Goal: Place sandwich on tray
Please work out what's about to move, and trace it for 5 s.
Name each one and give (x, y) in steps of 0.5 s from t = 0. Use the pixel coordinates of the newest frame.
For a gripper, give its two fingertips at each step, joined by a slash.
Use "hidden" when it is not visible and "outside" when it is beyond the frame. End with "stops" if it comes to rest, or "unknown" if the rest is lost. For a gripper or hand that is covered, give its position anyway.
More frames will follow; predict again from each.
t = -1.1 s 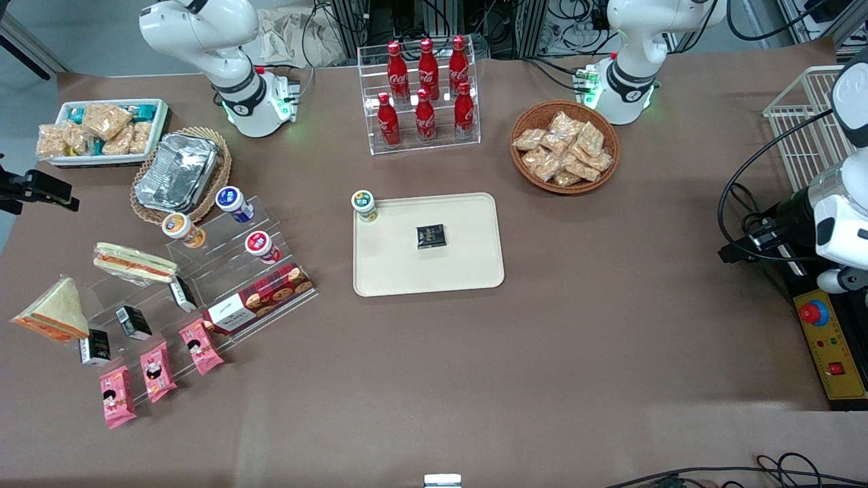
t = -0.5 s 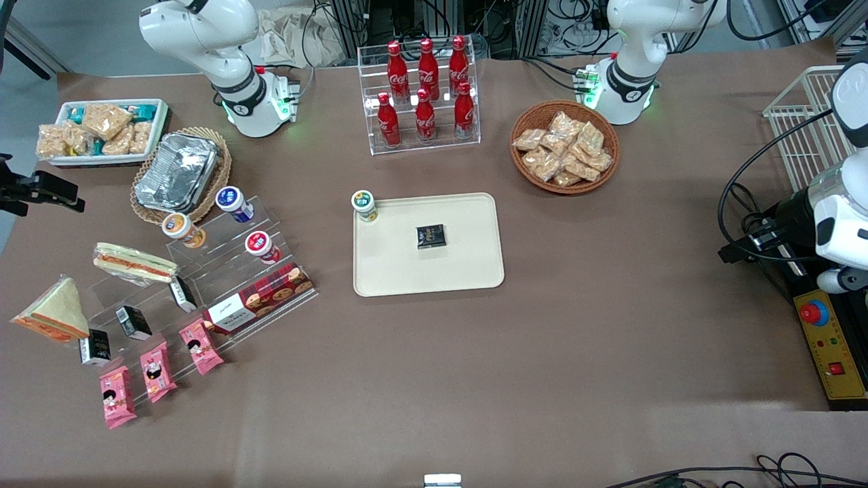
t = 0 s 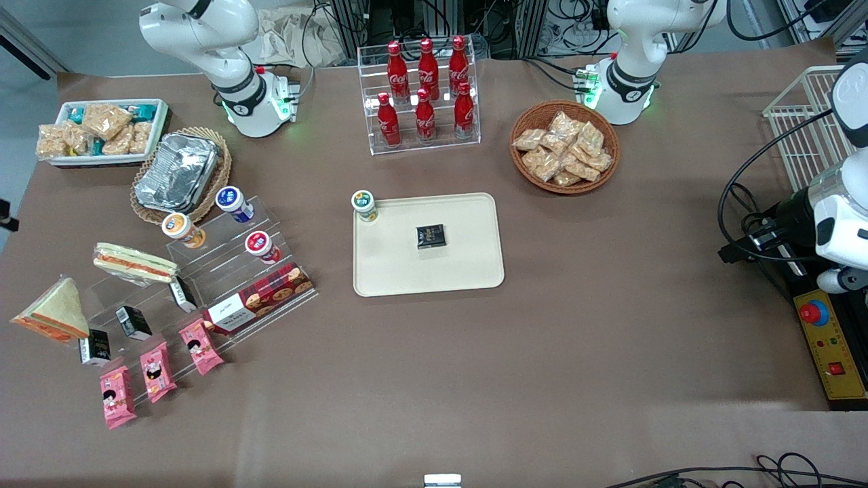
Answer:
wrapped triangular sandwich: (54, 313) (54, 313) (54, 313) (54, 313) (53, 315) (96, 314) (167, 310) (238, 306) (319, 295) (399, 280) (412, 277)
gripper: outside/(17, 225) outside/(4, 270) outside/(31, 303) (13, 325)/(56, 309) (28, 323)/(58, 312) (29, 332)/(48, 323) (24, 334)/(37, 325) (181, 321)/(188, 311) (345, 284)/(348, 275) (408, 277)/(409, 269) (417, 278)/(419, 271)

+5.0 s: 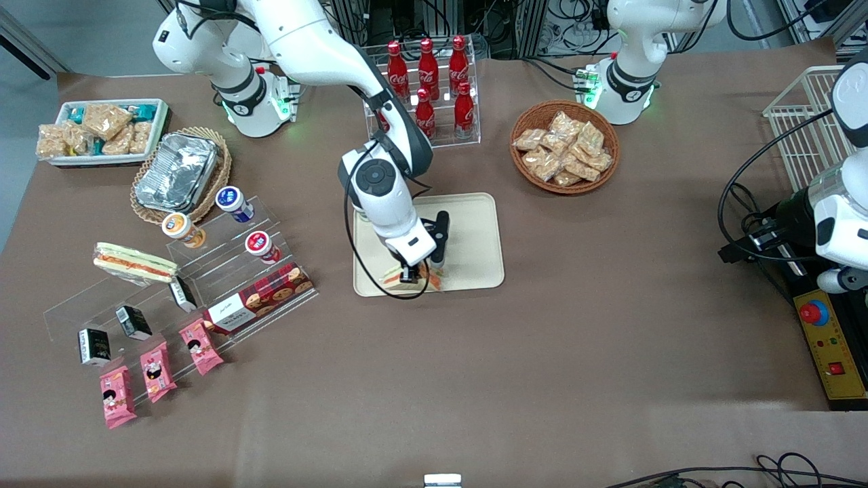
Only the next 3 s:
wrapped triangular sandwich: (412, 277) (427, 267) stops
gripper: (418, 278)/(419, 271) (434, 268)/(434, 261) (433, 271)/(434, 255) (371, 298)/(384, 263) (241, 284)/(277, 253) (108, 274)/(154, 257) (22, 254)/(73, 245)

